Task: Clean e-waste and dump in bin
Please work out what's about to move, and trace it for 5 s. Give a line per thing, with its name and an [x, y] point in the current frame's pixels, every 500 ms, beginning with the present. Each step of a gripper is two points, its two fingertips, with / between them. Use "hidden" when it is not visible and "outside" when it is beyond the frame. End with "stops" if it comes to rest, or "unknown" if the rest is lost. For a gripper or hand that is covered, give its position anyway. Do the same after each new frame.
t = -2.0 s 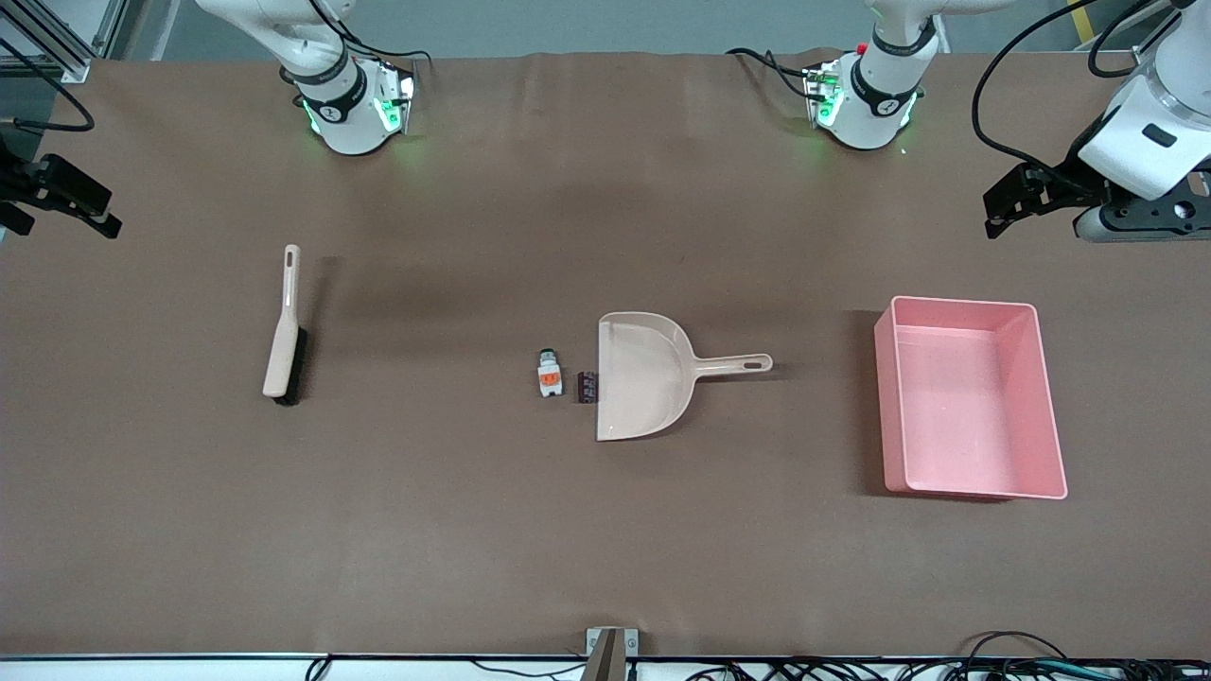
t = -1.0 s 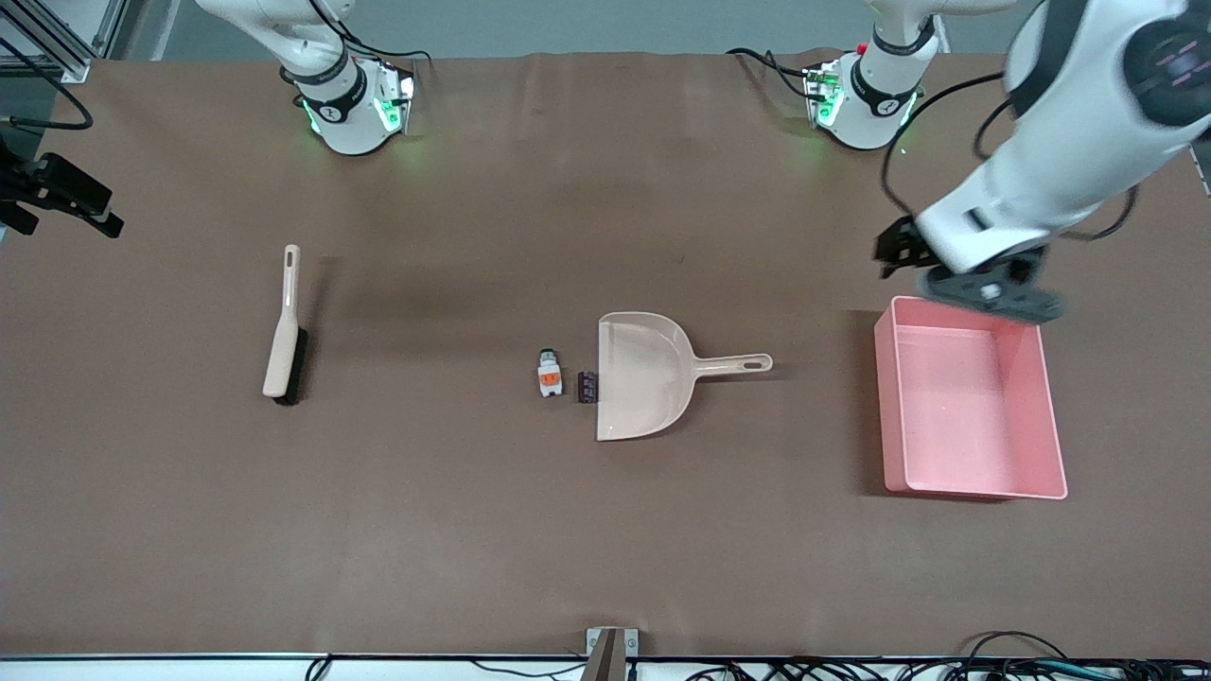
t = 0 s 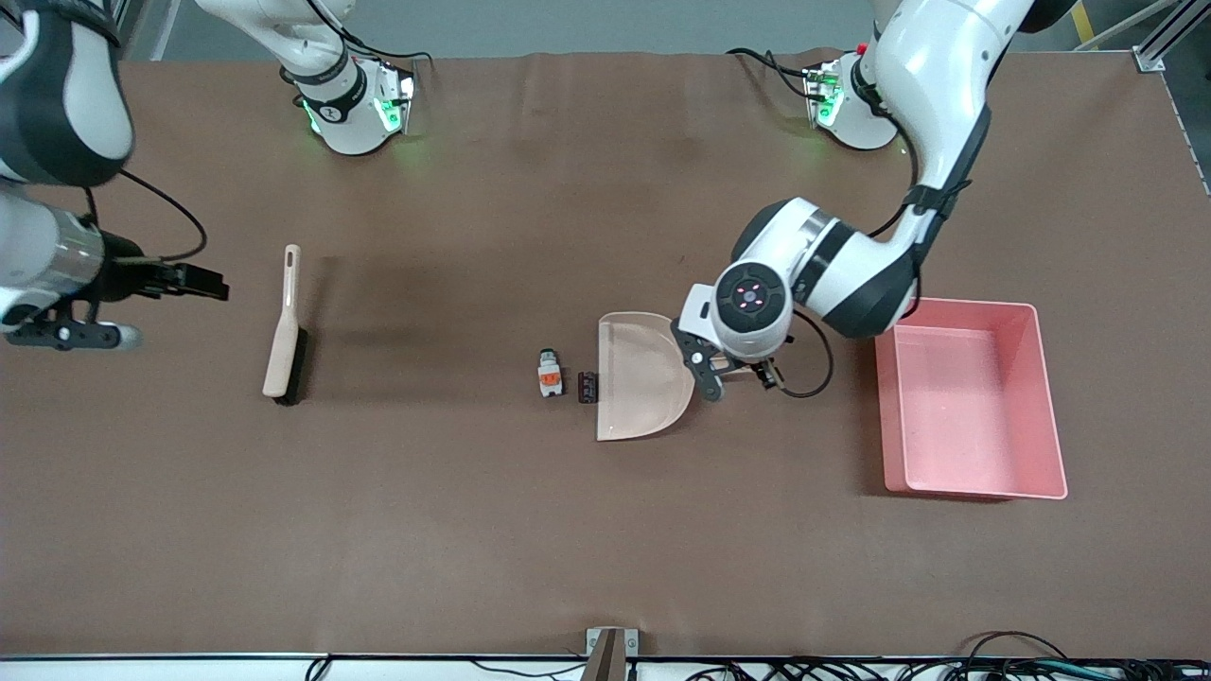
beige hand brush: [286, 335] [286, 335] [286, 335] [286, 335] [286, 335] [286, 335] [337, 332] [394, 328] [454, 323] [498, 338] [525, 343]
robot's left gripper: [737, 330]/[758, 371] [725, 339]/[736, 379] [709, 343]/[713, 381] [700, 354]/[704, 391] [702, 351]/[705, 388] [705, 352]/[708, 387] [707, 352]/[709, 386] [706, 351]/[708, 382] stops
robot's right gripper: [163, 292]/[225, 293] [221, 317]/[275, 318] [240, 324]/[290, 325] [249, 330]/[297, 331] [260, 336]/[306, 337] [270, 338]/[302, 338] [277, 343]/[298, 343] [335, 348]/[358, 346] [443, 329]/[465, 329] [496, 345]/[519, 346] [515, 345]/[537, 348]

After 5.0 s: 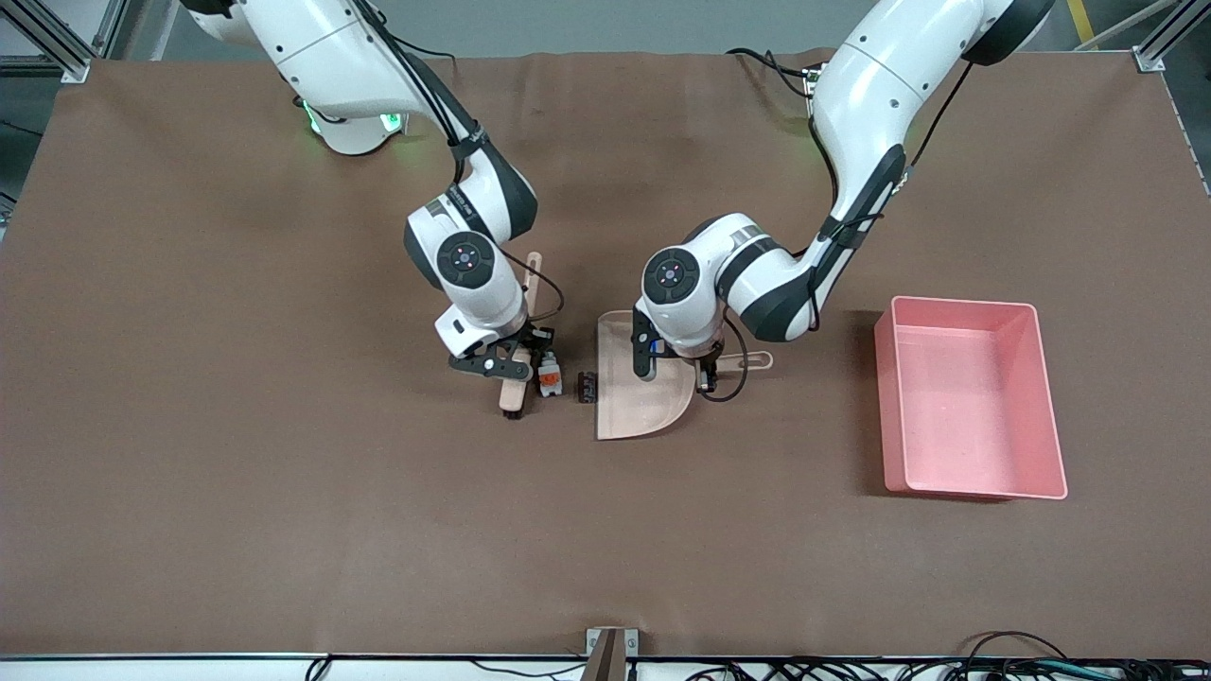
beige hand brush: [522, 344] [551, 334] [560, 336] [571, 337] [582, 338] [595, 339] [592, 345] [550, 358] [432, 376] [327, 348] [310, 346]
beige dustpan: [653, 375] [653, 375] [655, 371] [655, 371] [655, 371] [655, 371] [655, 371] [655, 371] [654, 371] [639, 378] [670, 414]
white, orange and green electrical part: [549, 375] [564, 375] [573, 376] [586, 374] [600, 372] [616, 366] [625, 362] [623, 363] [624, 365] [607, 372] [642, 401]
dark cylindrical capacitor: [587, 388] [587, 388] [592, 386] [614, 391] [637, 396] [666, 403] [669, 403] [670, 403] [670, 403] [655, 414] [694, 446]
robot's left gripper: [706, 359]/[707, 376] [706, 359]/[707, 376] [705, 355]/[707, 372] [706, 354]/[708, 371] [706, 354]/[708, 371] [707, 353]/[708, 371] [707, 354]/[708, 371] [707, 354]/[708, 371] [708, 354]/[710, 371] [691, 362]/[692, 379] [667, 376]/[670, 393]
robot's right gripper: [513, 347]/[534, 350] [543, 336]/[565, 339] [552, 341]/[573, 344] [561, 341]/[582, 343] [572, 342]/[594, 343] [587, 342]/[609, 339] [586, 346]/[607, 338] [543, 367]/[566, 361] [418, 387]/[443, 385] [316, 352]/[340, 353] [259, 343]/[282, 343]

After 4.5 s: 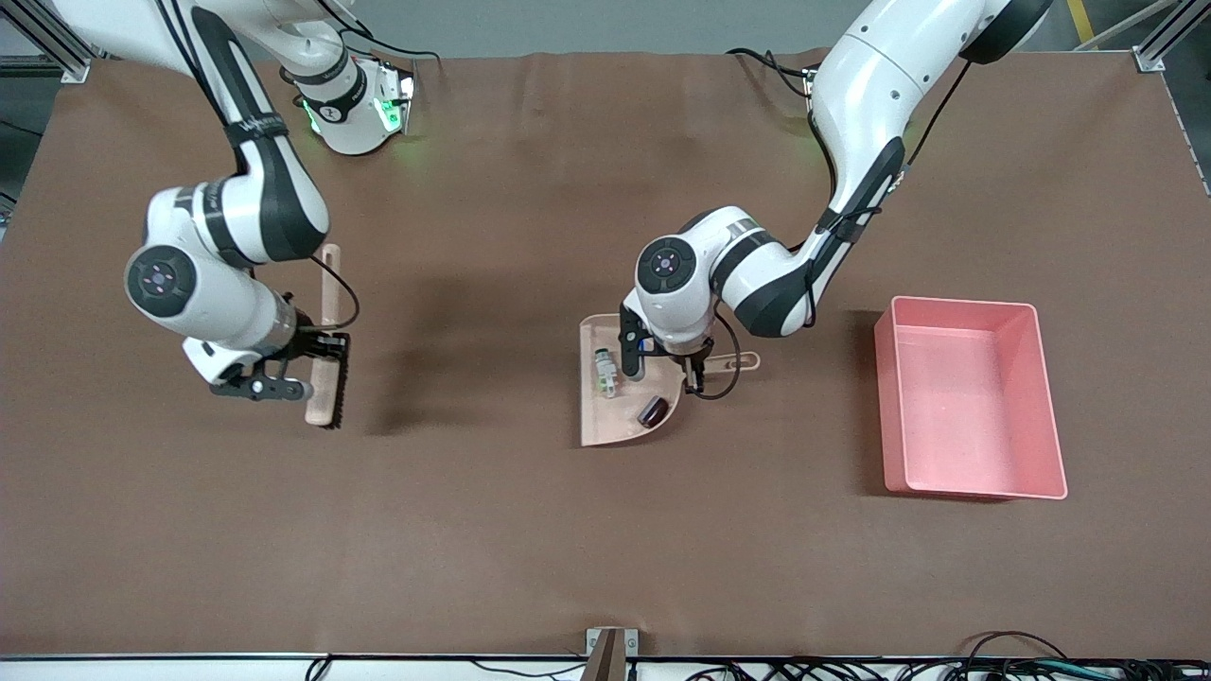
beige hand brush: [327, 348] [310, 346] [293, 343] stops
beige dustpan: [638, 376] [668, 412] [699, 448] [810, 458] [962, 455] [1047, 428] [1085, 408] [1095, 413] [1063, 428] [968, 441] [817, 434]
white, orange and green electrical part: [605, 371] [640, 400] [675, 429] [795, 430] [959, 418] [1051, 390] [1077, 375] [990, 404] [931, 418] hidden hidden
dark cylindrical capacitor: [653, 412] [692, 445] [730, 477] [841, 482] [990, 472] [1071, 443] [992, 418] hidden hidden hidden hidden
robot's left gripper: [693, 361]/[694, 378] [668, 374]/[670, 392] [713, 416]/[721, 436] [881, 438]/[893, 459] [1024, 434]/[1035, 457] [1130, 402]/[1139, 424] [1175, 386]/[1181, 408] [1185, 397]/[1190, 420] [1171, 414]/[1175, 437] [1055, 432]/[1059, 456] [895, 421]/[903, 442]
robot's right gripper: [319, 354]/[343, 355] [259, 343]/[282, 344] [275, 348]/[297, 348] [281, 349]/[302, 350] [268, 348]/[308, 349] [217, 349]/[270, 349] [147, 313]/[210, 314] [87, 253]/[162, 253] [77, 227]/[157, 224] [37, 241]/[123, 238] [18, 273]/[100, 274]

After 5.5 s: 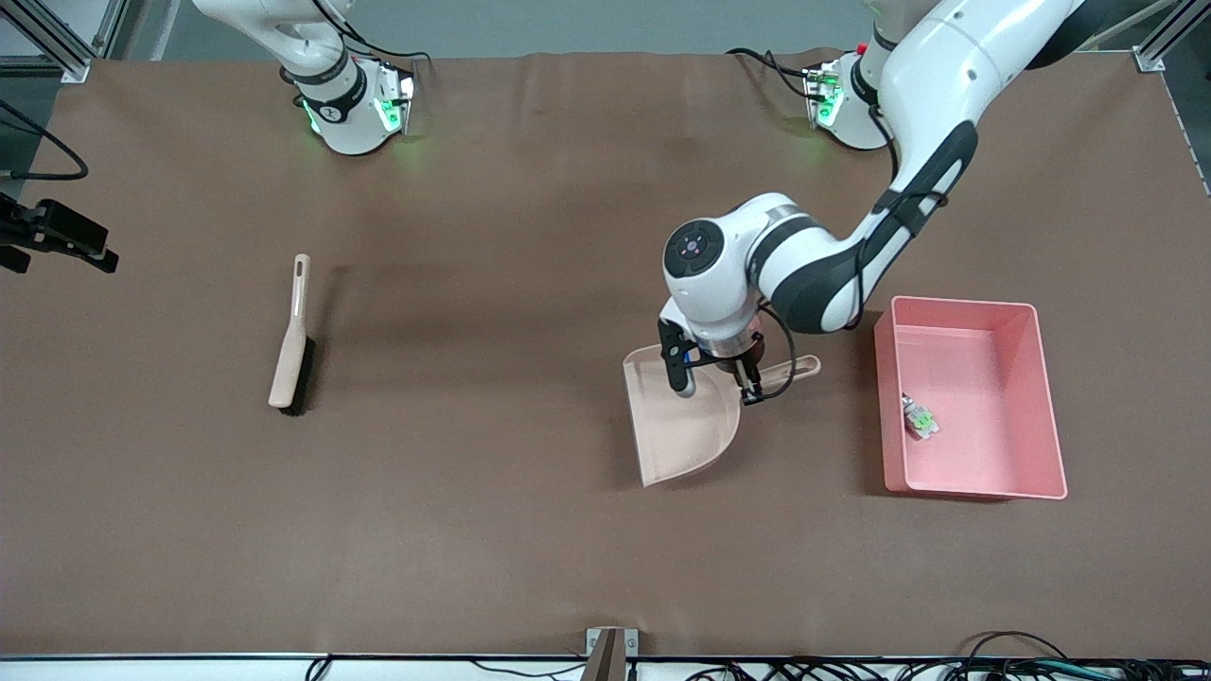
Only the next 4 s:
beige dustpan: [691, 407] [678, 384] [673, 377] stops
robot's left gripper: [747, 379]/[752, 397] [735, 368]/[735, 386] [727, 366]/[728, 384] [717, 361]/[718, 378] [719, 361]/[720, 379] [719, 362]/[720, 379] [716, 356]/[726, 405] [776, 356]/[828, 401] [910, 334]/[991, 353]

